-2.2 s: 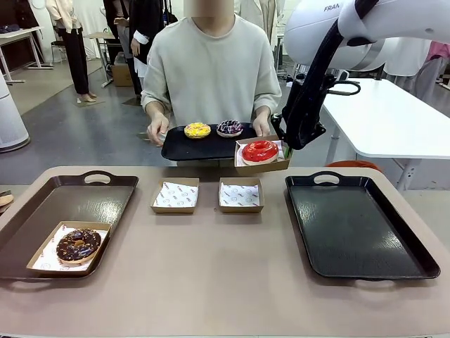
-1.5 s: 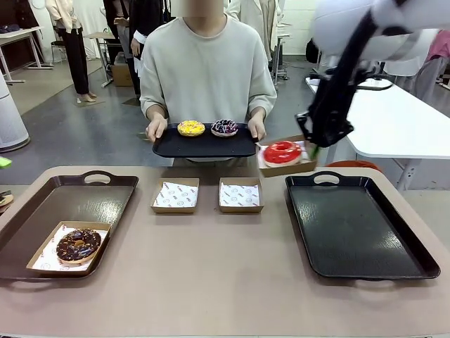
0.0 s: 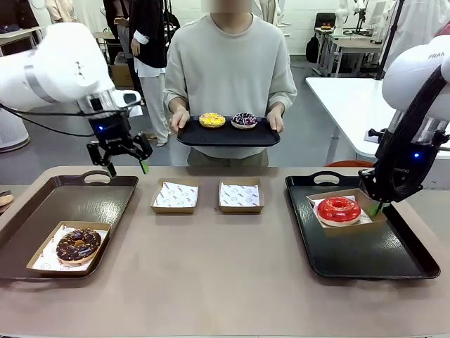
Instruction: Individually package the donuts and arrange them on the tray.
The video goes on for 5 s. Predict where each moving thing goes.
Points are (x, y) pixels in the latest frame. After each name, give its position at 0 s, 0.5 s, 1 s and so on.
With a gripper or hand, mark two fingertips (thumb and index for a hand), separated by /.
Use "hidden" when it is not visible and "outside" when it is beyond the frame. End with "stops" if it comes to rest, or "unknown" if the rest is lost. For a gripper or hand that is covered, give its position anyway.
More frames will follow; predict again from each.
red glazed donut: (339, 211) (338, 212) (337, 212) (337, 212) (337, 212) (334, 222) (333, 232) (333, 237) stops
paper-lined cardboard box: (346, 212) (345, 212) (344, 213) (344, 213) (344, 213) (341, 223) (339, 232) (340, 238) stops
robot's left gripper: (144, 171)/(113, 176) (158, 187)/(129, 188) (168, 192)/(139, 190) (167, 192)/(138, 191) (167, 192)/(138, 191) (170, 185)/(141, 184) (172, 183)/(143, 183) (171, 188)/(143, 187) (170, 190)/(142, 189) stops
robot's right gripper: (374, 213)/(374, 213) (372, 215)/(371, 215) (372, 214)/(371, 214) (372, 214)/(371, 214) (372, 215)/(371, 214) (367, 218)/(366, 218) (369, 231)/(368, 231) (369, 237)/(368, 237) (367, 237)/(367, 237) stops

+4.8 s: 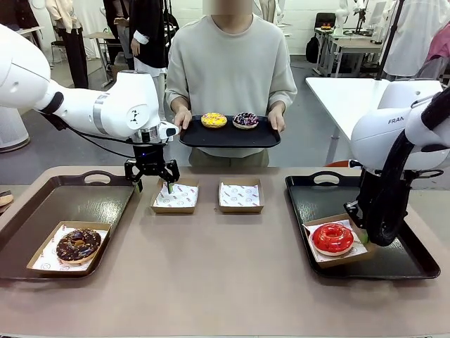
yellow sprinkled donut: (214, 120) (214, 120) (213, 120) (212, 120) (212, 119) (212, 119) (211, 118) (212, 119) (213, 120) (210, 109) (198, 111)
paper-lined cardboard box: (175, 196) (175, 196) (175, 196) (176, 196) (176, 185) (178, 166) (179, 150) (179, 146) stops
hand on the left: (184, 128)/(180, 134) (185, 128)/(180, 134) (184, 128)/(179, 134) (184, 128)/(179, 133) (184, 127)/(179, 132) (184, 127)/(177, 131) (183, 124)/(175, 128) (190, 122)/(186, 126) (209, 127)/(218, 126) (208, 115)/(218, 114) (186, 115)/(198, 116)
robot's left gripper: (169, 192)/(142, 192) (162, 195)/(151, 195) (157, 195)/(156, 195) (156, 195)/(156, 195) (157, 194)/(156, 194) (155, 166)/(155, 166) (157, 141)/(157, 141) stops
robot's right gripper: (367, 240)/(366, 240) (376, 240)/(357, 239) (376, 241)/(357, 240) (387, 238)/(350, 236) (387, 235)/(349, 231) (410, 220)/(385, 200) outside outside outside stops

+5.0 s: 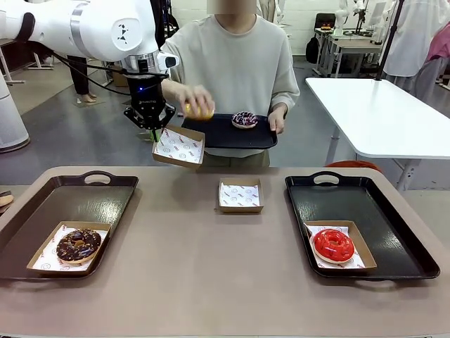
yellow sprinkled donut: (198, 111) (178, 149) (183, 151) (183, 151) (183, 151) (162, 151) (128, 151) (100, 155) (92, 163) (91, 166) (89, 170)
dark donut with pink and white sprinkles: (245, 120) (247, 120) (254, 121) (247, 122) (240, 123) (239, 122) (243, 121) (246, 119) stops
paper-lined cardboard box: (179, 146) (179, 149) (179, 149) (179, 149) (179, 149) (157, 148) (122, 147) (93, 151) (85, 160) (85, 163) (82, 166)
hand on the left: (186, 115)/(198, 116) (161, 150)/(176, 158) (179, 123)/(194, 125) (178, 125)/(186, 128) (178, 126)/(177, 131) (180, 127)/(175, 131) (184, 126)/(178, 130) (188, 125)/(181, 128) stops
hand on the right: (273, 130)/(278, 134) (276, 130)/(281, 133) (282, 130)/(288, 134) (275, 131)/(281, 134) (268, 131)/(274, 134) (268, 130)/(274, 133) (273, 128)/(278, 132) (277, 126)/(281, 130) stops
robot's left gripper: (156, 140)/(156, 140) (156, 140)/(156, 140) (156, 140)/(156, 140) (156, 140)/(156, 140) (156, 140)/(156, 140) (150, 138)/(150, 138) (104, 127)/(103, 127) (65, 144)/(64, 144) (58, 156)/(58, 156) stops
robot's right gripper: outside outside outside outside outside (447, 212)/(445, 180) (376, 165)/(358, 140) (330, 160)/(304, 147) (313, 173)/(287, 163) stops

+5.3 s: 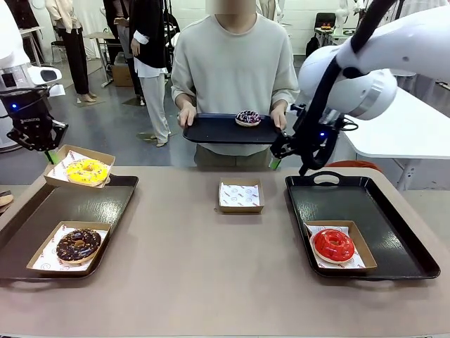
yellow sprinkled donut: (87, 173) (94, 178) (96, 181) (96, 182) (99, 185) (102, 190) (105, 195) (103, 198) stops
paper-lined cardboard box: (80, 168) (87, 174) (90, 178) (90, 179) (93, 182) (96, 187) (100, 192) (98, 195) stops
robot's left gripper: (54, 163)/(54, 163) (64, 170)/(64, 170) (67, 173)/(67, 173) (68, 174)/(67, 174) (70, 178)/(70, 178) (74, 182)/(74, 182) (78, 186)/(78, 186) (77, 189)/(77, 189) (79, 189)/(79, 189) (90, 186)/(66, 187) (92, 185)/(64, 186)
robot's right gripper: (299, 174)/(273, 168) (286, 174)/(258, 171) (277, 182)/(251, 180) (276, 184)/(250, 182) (277, 188)/(249, 186) (276, 191)/(248, 188) (277, 191)/(250, 188) (278, 193)/(250, 190) (278, 194)/(251, 192) (274, 196)/(254, 194) (266, 197)/(261, 196)

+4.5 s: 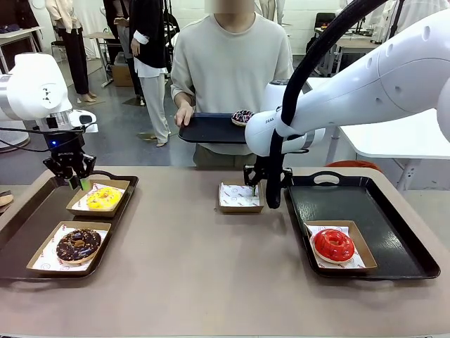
dark donut with pink and white sprinkles: (244, 118) (244, 118) (244, 118) (244, 118) (243, 117) (243, 117) (242, 118) (236, 115) (235, 124) (245, 138) (253, 137)
paper-lined cardboard box: (240, 195) (243, 195) (242, 192) (245, 174) (247, 148) (246, 139) (245, 141) (244, 141) (244, 141) (247, 141) (254, 140)
small black serving tray: (229, 128) (228, 128) (228, 128) (227, 128) (227, 127) (226, 128) (226, 130) (225, 130) (227, 130) (226, 132) (220, 134)
hand on the left: (186, 125)/(179, 127) (186, 125)/(179, 127) (186, 125)/(179, 127) (186, 124)/(179, 126) (202, 110)/(195, 118) (225, 106)/(223, 115) (240, 125)/(250, 125) (228, 120)/(240, 122) (222, 130)/(237, 132) (223, 143)/(234, 144) (202, 139)/(207, 141)
robot's left gripper: (90, 186)/(66, 187) (92, 185)/(64, 186) (92, 183)/(63, 184) (75, 157)/(51, 170) (7, 146)/outside outside outside stops
robot's right gripper: (274, 196)/(254, 194) (266, 197)/(261, 196) (263, 195)/(262, 195) (266, 172)/(266, 172) (271, 142)/(270, 142) (267, 138)/(267, 138) stops

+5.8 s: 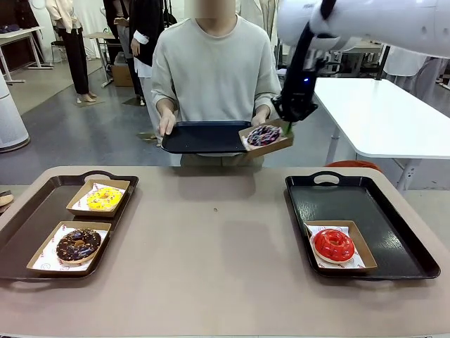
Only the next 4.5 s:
dark donut with pink and white sprinkles: (264, 137) (293, 147) (311, 159) (314, 171) (314, 172) (314, 180) (313, 189) (313, 195) stops
paper-lined cardboard box: (266, 138) (297, 148) (316, 159) (319, 171) (319, 172) (318, 180) (317, 189) (317, 195) stops
small black serving tray: (211, 137) (216, 137) (222, 136) (231, 133) (251, 130) (281, 124) (310, 118) (339, 115) (361, 115) (369, 116)
hand on the left: (168, 133)/(163, 137) (171, 133)/(166, 137) (176, 132)/(170, 135) (186, 130)/(180, 133) (209, 131)/(204, 137) (252, 128)/(246, 135) (294, 126)/(289, 132) (328, 125)/(323, 131) (342, 126)/(338, 133) (345, 127)/(340, 134)
hand on the right: (255, 127)/(262, 130) (261, 131)/(267, 134) (267, 133)/(273, 137) (275, 130)/(281, 134) (289, 123)/(293, 126) (305, 114)/(308, 116) (320, 105)/(324, 106) (329, 99)/(333, 101) outside outside
robot's right gripper: (289, 133)/(288, 133) (328, 134)/(328, 134) (335, 157)/(334, 157) (339, 169)/(339, 169) (339, 169)/(339, 169) (339, 177)/(339, 177) (338, 188)/(338, 188) (340, 191)/(332, 190) (345, 191)/(327, 188) (351, 189)/(323, 185)

